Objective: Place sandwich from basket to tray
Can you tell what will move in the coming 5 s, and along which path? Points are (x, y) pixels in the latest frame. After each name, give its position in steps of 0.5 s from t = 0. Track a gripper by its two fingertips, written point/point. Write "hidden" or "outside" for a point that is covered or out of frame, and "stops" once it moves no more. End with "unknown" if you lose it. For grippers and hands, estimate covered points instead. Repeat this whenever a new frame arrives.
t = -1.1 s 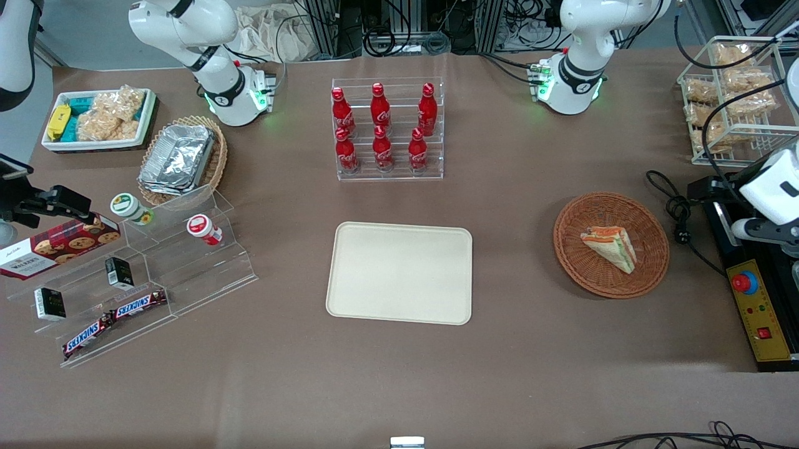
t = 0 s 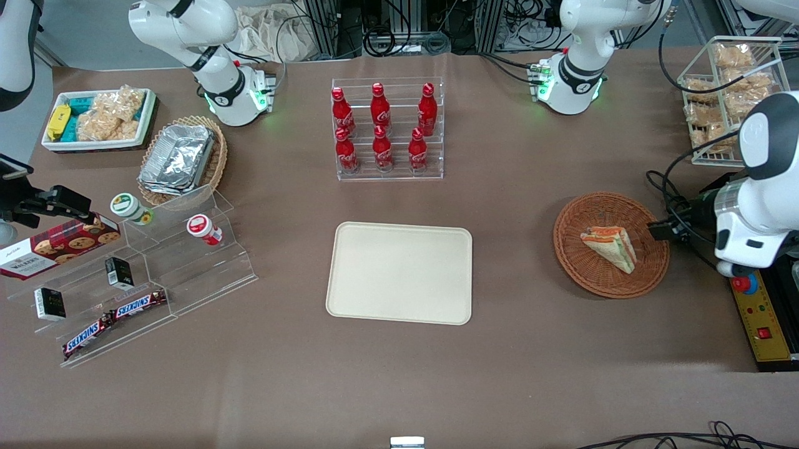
wrapped triangular sandwich: (612, 246) (612, 246) (612, 246) (612, 246) (612, 246) (613, 246) (621, 248) (643, 255) (583, 256) (519, 259) hidden
gripper: (655, 234)/(691, 212) (650, 266)/(664, 232) (628, 265)/(634, 231) (621, 257)/(627, 225) (617, 253)/(628, 222) (612, 251)/(619, 233) (625, 251)/(629, 241) (655, 258)/(657, 250) (584, 249)/(590, 245) (490, 254)/(497, 252) (456, 268)/(462, 267)

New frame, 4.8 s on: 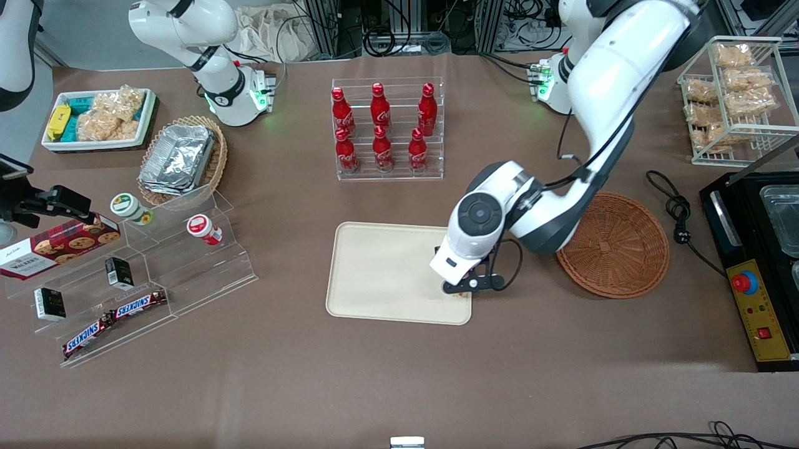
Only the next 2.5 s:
gripper: (459, 264)/(465, 263) (450, 274)/(456, 273) (441, 281)/(466, 276) (490, 296)/(528, 282) (566, 276)/(606, 259) (624, 228)/(670, 220)

